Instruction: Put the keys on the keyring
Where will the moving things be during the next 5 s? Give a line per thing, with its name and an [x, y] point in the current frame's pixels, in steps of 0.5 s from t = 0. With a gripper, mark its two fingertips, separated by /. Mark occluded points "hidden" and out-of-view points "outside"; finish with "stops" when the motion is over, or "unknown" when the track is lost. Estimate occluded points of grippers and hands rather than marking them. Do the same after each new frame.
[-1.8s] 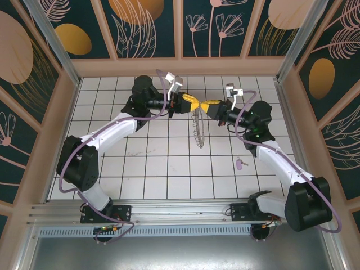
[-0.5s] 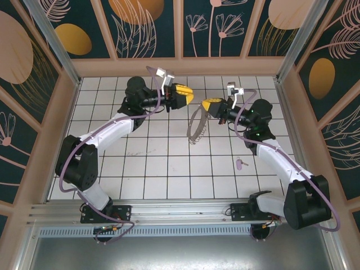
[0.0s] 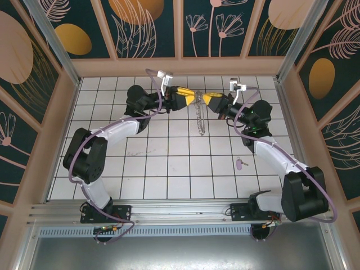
large metal keyring: [200, 113] [196, 113] [198, 113] [199, 112] [197, 114] [198, 114] [201, 114] [197, 117] stops
robot's left gripper: [193, 94]/[193, 97] [195, 96]/[195, 98] [198, 96]/[197, 98] [200, 94]/[200, 97] [200, 95]/[200, 96] [201, 95]/[201, 95] [201, 96]/[201, 96] [198, 100]/[198, 100] [195, 104]/[195, 104] stops
robot's right gripper: [204, 95]/[204, 95] [205, 94]/[205, 94] [205, 93]/[205, 93] [205, 93]/[205, 93] [205, 93]/[205, 93] [204, 93]/[204, 93] [210, 92]/[216, 90] [228, 104]/[238, 111] [235, 139]/[243, 146] [234, 154]/[240, 158] [236, 156]/[241, 160]

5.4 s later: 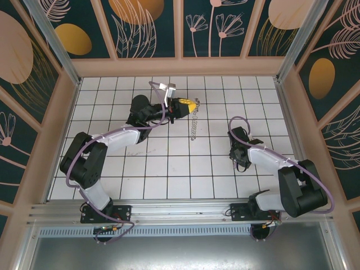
key with purple tag: [237, 163] [237, 163] [235, 159] [233, 155] [228, 132] [226, 127] [225, 138] [221, 150] stops
robot's right gripper: [237, 156]/[242, 159] [238, 155]/[242, 158] [239, 157]/[242, 159] [240, 153]/[240, 153] [230, 121]/[230, 121] [221, 112]/[221, 112] [224, 126]/[224, 126] [221, 148]/[221, 148] [218, 143]/[224, 145] stops

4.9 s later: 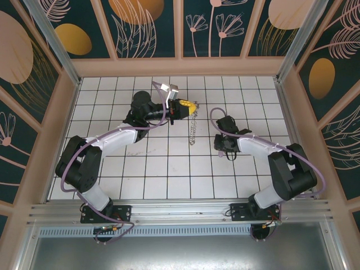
large metal keyring: [193, 124] [194, 123] [194, 123] [195, 123] [195, 121] [194, 120] [196, 121] [196, 122] [196, 115] [198, 119] [197, 122]
key with purple tag: [221, 152] [221, 152] [221, 152] [221, 152] [220, 151] [215, 117] [211, 113] [207, 113] [205, 118] [204, 116] [205, 114]
robot's right gripper: [219, 144]/[223, 145] [219, 146]/[222, 146] [220, 146]/[223, 146] [221, 146]/[222, 146] [221, 143]/[221, 143] [217, 113]/[217, 113] [214, 106]/[214, 106] [211, 105]/[211, 105] [207, 111]/[208, 111] stops

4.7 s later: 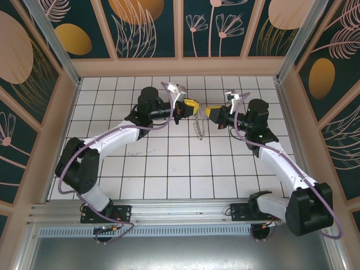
key with purple tag: [204, 115] [206, 114] [201, 113] [199, 112] [199, 111] [200, 109] stops
robot's right gripper: [206, 109]/[206, 109] [208, 108]/[208, 108] [203, 107]/[203, 107] [200, 106]/[200, 106] [200, 104]/[200, 104] [202, 103]/[202, 103] [206, 103]/[206, 103] [203, 102]/[203, 102] [201, 102]/[201, 102] [200, 101]/[201, 101] [205, 102]/[205, 102]

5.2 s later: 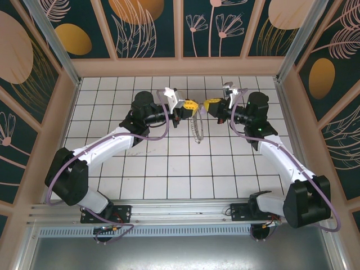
robot's left gripper: [197, 106]/[197, 106] [197, 106]/[197, 106] [198, 106]/[198, 106] [199, 103]/[199, 103] [199, 103]/[199, 103] [200, 104]/[200, 104] [200, 103]/[200, 103] [200, 103]/[200, 103] [200, 102]/[200, 102] [200, 102]/[200, 102] [200, 99]/[200, 99]

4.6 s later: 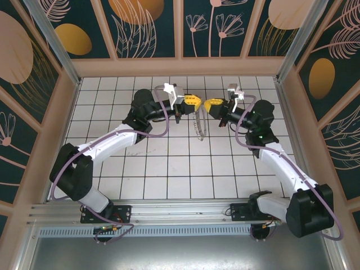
large metal keyring: [200, 120] [199, 118] [197, 117] [195, 115] [196, 115] [197, 116] [199, 116] [198, 117] [199, 117] [198, 115] [197, 110]
key with purple tag: [202, 109] [201, 108] [199, 108] [198, 108] [201, 108] [201, 107] [200, 107] [201, 106] [201, 105] [201, 103] [201, 97]
robot's left gripper: [200, 101]/[200, 101] [199, 99]/[199, 99] [198, 97]/[198, 97] [198, 96]/[198, 96] [199, 97]/[199, 97] [199, 97]/[199, 97] [199, 97]/[199, 97] [199, 97]/[199, 97] [199, 96]/[199, 96] [197, 92]/[199, 95] [182, 77]/[189, 86]
robot's right gripper: [205, 103]/[205, 103] [205, 102]/[205, 102] [202, 102]/[202, 102] [200, 103]/[200, 103] [201, 106]/[203, 103] [207, 105]/[210, 101] [205, 102]/[207, 99] [202, 100]/[203, 97] [202, 98]/[202, 98] [201, 98]/[201, 97] [202, 94]/[202, 94]

